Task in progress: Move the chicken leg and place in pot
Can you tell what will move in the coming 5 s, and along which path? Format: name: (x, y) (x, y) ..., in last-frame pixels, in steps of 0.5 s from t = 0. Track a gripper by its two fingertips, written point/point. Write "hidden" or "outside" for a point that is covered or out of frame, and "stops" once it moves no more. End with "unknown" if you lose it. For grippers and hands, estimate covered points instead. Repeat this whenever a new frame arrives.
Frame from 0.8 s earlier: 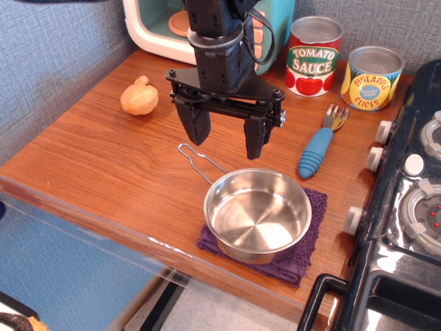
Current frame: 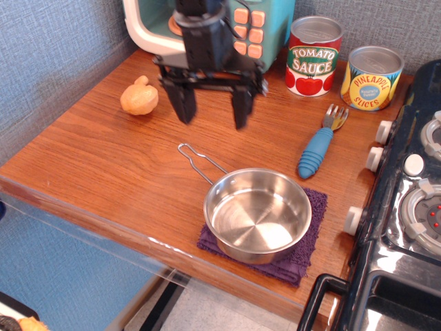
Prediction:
orange toy chicken leg: (139, 97) (139, 97) (139, 97) (139, 97) (139, 97) (146, 98) (152, 79) (168, 65) (229, 104) (254, 156) (257, 201)
black robot gripper: (186, 123)/(240, 129) (153, 92)/(202, 93) (130, 76)/(175, 73) (122, 82)/(164, 79) (119, 93)/(161, 90) (131, 94)/(159, 92) (139, 71)/(162, 69) (156, 54)/(179, 51) (223, 90)/(247, 92) (248, 132)/(275, 137) (249, 160)/(280, 169)

